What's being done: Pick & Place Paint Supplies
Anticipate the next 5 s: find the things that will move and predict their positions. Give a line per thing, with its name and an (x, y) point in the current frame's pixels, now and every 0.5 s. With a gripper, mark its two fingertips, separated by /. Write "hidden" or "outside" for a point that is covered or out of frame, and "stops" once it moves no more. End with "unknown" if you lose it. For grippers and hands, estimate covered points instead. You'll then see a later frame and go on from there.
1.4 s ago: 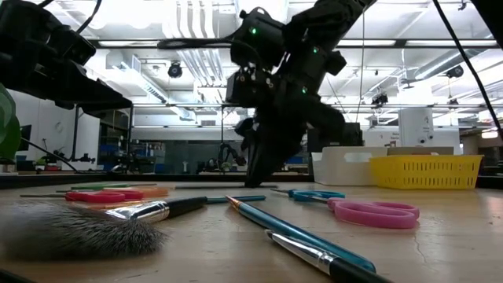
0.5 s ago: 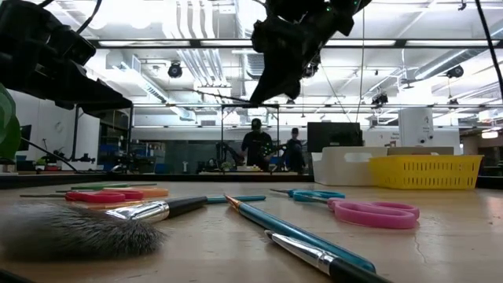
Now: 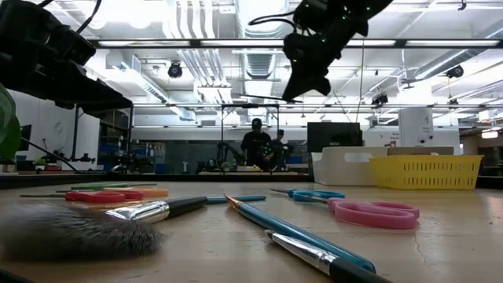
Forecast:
robot's right gripper: (285, 99)/(285, 99) (312, 115)/(312, 115) (344, 132)/(344, 132) (347, 159)/(348, 159) (351, 170)/(352, 170) (347, 169)/(355, 170) (328, 140)/(335, 142) (293, 94)/(296, 97) (280, 81)/(277, 84) (275, 70)/(269, 74) (245, 145)/(240, 145)

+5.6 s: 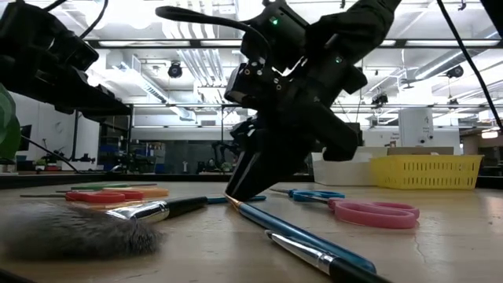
blue paintbrush with copper ferrule: (179, 202) (185, 202) (190, 201) (195, 177) (212, 127) (254, 102) (283, 97) hidden hidden hidden hidden
robot's right gripper: (233, 202)/(228, 199) (242, 210)/(241, 209) (243, 210)/(242, 210) (240, 178)/(239, 178) (242, 126)/(242, 126) (278, 99)/(278, 99) (315, 108)/(315, 109) (352, 134)/(352, 134) (358, 159)/(359, 159) (354, 160)/(361, 161) (344, 143)/(351, 145)

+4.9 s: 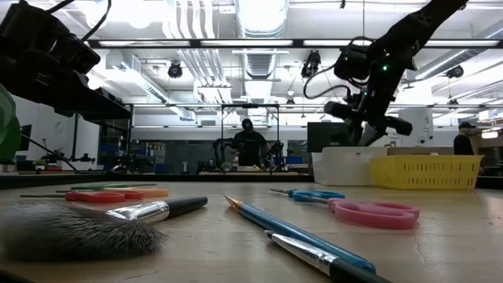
blue paintbrush with copper ferrule: (299, 233) (299, 233) (299, 233) (299, 233) (299, 233) (299, 233) (299, 233) (298, 234) (298, 235) (298, 234) (303, 223)
robot's right gripper: (349, 152)/(356, 153) (316, 106)/(320, 109) (303, 92)/(306, 97) (285, 89)/(291, 96) (243, 99)/(254, 107) (214, 131)/(229, 135) (225, 169)/(241, 170) (231, 194)/(247, 194) (236, 213)/(253, 212) (236, 214)/(253, 213) (240, 213)/(242, 213)

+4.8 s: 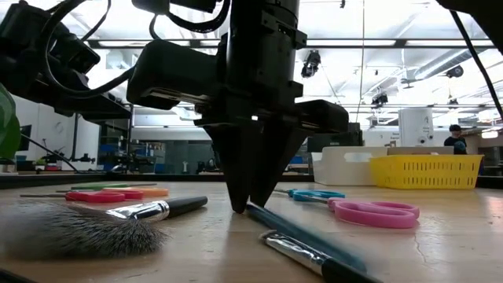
blue paintbrush with copper ferrule: (297, 233) (313, 206) (329, 179) (336, 149) (330, 115) (324, 82) (344, 118) hidden hidden hidden hidden
robot's right gripper: (240, 214)/(252, 213) (240, 213)/(244, 212) (250, 197)/(254, 196) (256, 127)/(259, 127) (264, 73)/(266, 73) (301, 75)/(302, 76) (329, 111)/(330, 111) (331, 142)/(332, 142) (332, 157)/(334, 157) stops

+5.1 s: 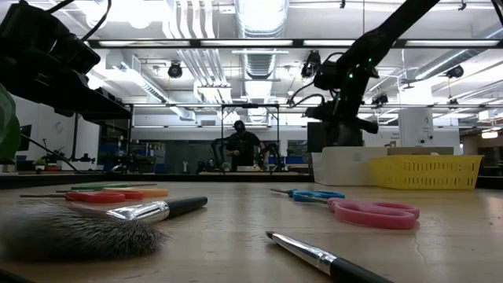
small black brush with silver ferrule: (338, 266) (338, 266) (338, 266) (338, 266) (338, 266) (338, 266) (338, 266) (354, 265) (393, 262) (415, 257) (417, 259)
robot's right gripper: (328, 151)/(335, 153) (316, 107)/(322, 111) (322, 90)/(328, 97) (298, 80)/(310, 90) (274, 66)/(296, 77) (240, 108)/(273, 119) (282, 202)/(324, 206) (316, 262)/(353, 255) (370, 263)/(384, 258) (379, 264)/(382, 263) (365, 239)/(368, 238)

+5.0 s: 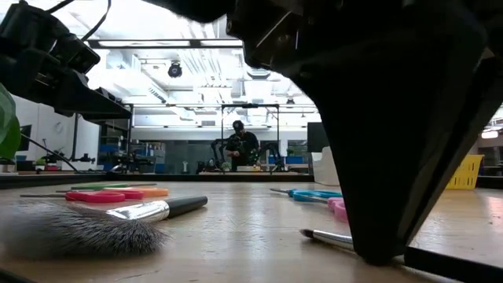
small black brush with silver ferrule: (417, 259) (410, 118) (344, 49) (298, 44) (294, 71) (306, 94) (320, 114) hidden hidden hidden hidden
robot's right gripper: (365, 239)/(368, 238) (330, 125)/(332, 126) (282, 43)/(284, 44) (268, 43)/(270, 43) (276, 68)/(276, 68) (280, 98)/(280, 98) (303, 114)/(304, 114) (330, 135)/(331, 135) (336, 157)/(337, 157) (335, 159)/(343, 160) (311, 132)/(318, 134)

